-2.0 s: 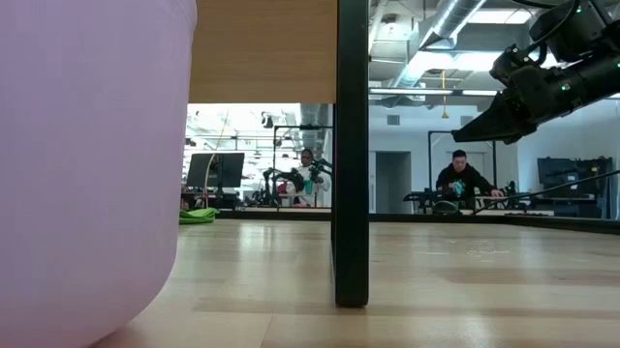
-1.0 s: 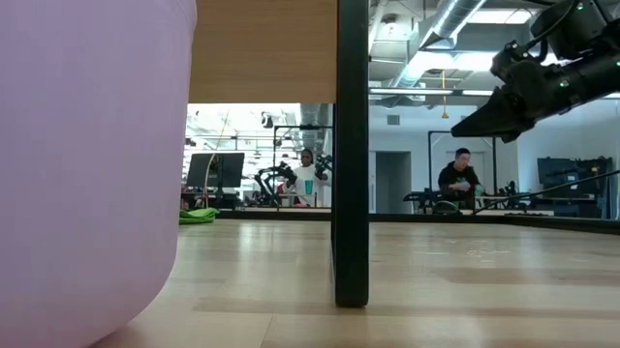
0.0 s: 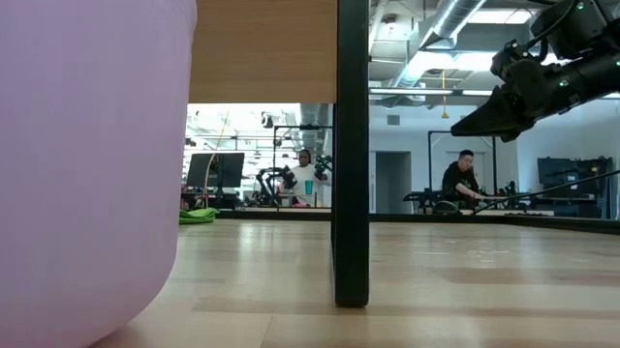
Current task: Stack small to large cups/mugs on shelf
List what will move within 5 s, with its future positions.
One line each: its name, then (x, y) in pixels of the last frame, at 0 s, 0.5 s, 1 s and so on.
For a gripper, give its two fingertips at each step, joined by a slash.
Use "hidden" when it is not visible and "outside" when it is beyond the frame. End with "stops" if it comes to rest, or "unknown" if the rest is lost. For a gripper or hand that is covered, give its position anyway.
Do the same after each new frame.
robot's right gripper: (452, 130)/(452, 133) (453, 132)/(453, 135) (453, 133)/(453, 136) (456, 139)/(456, 142) (457, 141)/(457, 144) (457, 141)/(457, 144) stops

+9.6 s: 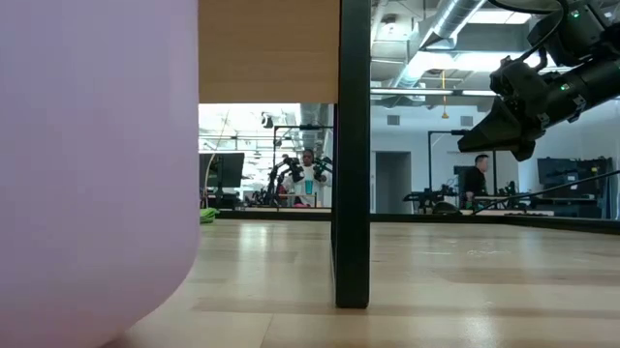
pale pink cup: (93, 164) (76, 155) (58, 146) (41, 137) hidden hidden hidden hidden hidden hidden hidden
wooden shelf with black legs: (210, 77) (202, 77) (195, 77) (187, 77) stops
robot's right gripper: (459, 145)/(460, 149) (459, 145)/(460, 149) (459, 145)/(460, 149) (459, 145)/(460, 149) (459, 145)/(460, 149) (459, 145)/(460, 149) (464, 153)/(465, 157) stops

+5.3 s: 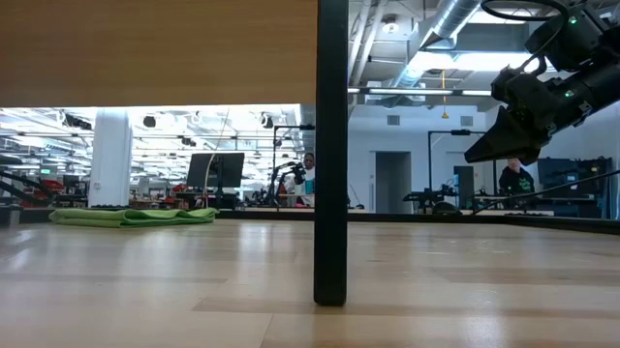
robot's left gripper: outside outside outside outside outside outside outside outside (143, 12)/(144, 10) (126, 36)/(131, 33) (121, 50)/(130, 49)
robot's right gripper: (466, 156)/(467, 160) (466, 156)/(467, 160) (466, 156)/(467, 160) (466, 157)/(467, 161) (458, 143)/(458, 147) (442, 95)/(442, 98) (441, 92)/(441, 93) (442, 93)/(442, 94) (442, 91)/(442, 93) (447, 97)/(448, 98) (453, 102)/(454, 104)

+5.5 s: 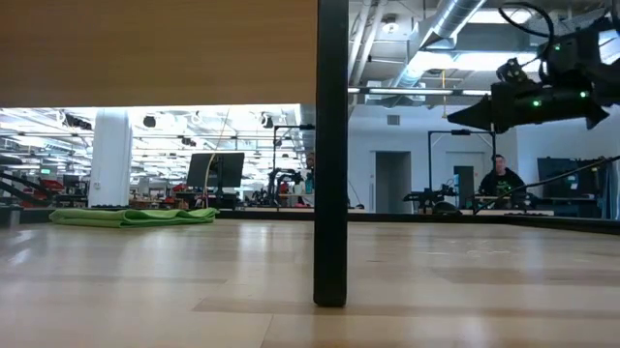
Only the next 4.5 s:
robot's left gripper: (127, 52)/(134, 49) (128, 48)/(135, 46) (128, 48)/(135, 45) (131, 47)/(136, 44) (140, 39)/(140, 34) (140, 41)/(142, 36) (140, 43)/(141, 37) (139, 38)/(140, 28) (138, 43)/(140, 34) (146, 39)/(148, 30)
robot's right gripper: (446, 117)/(447, 118) (461, 113)/(461, 113) (464, 122)/(464, 122) (475, 121)/(475, 121) (482, 111)/(482, 111) stops

